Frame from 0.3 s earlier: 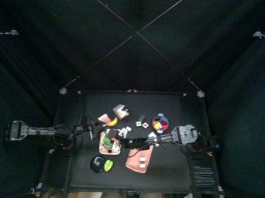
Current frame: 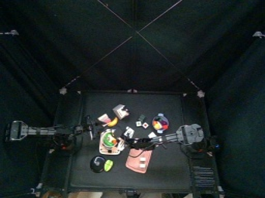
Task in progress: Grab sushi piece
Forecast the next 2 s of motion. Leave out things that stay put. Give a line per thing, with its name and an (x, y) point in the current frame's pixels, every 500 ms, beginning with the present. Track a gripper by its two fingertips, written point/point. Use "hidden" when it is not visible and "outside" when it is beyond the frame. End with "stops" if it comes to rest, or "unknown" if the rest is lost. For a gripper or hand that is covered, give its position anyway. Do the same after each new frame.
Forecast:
robot's right gripper: (112, 140)/(117, 133) (130, 156)/(134, 147) (140, 164)/(143, 155) (140, 164)/(143, 155) (140, 159)/(141, 153)

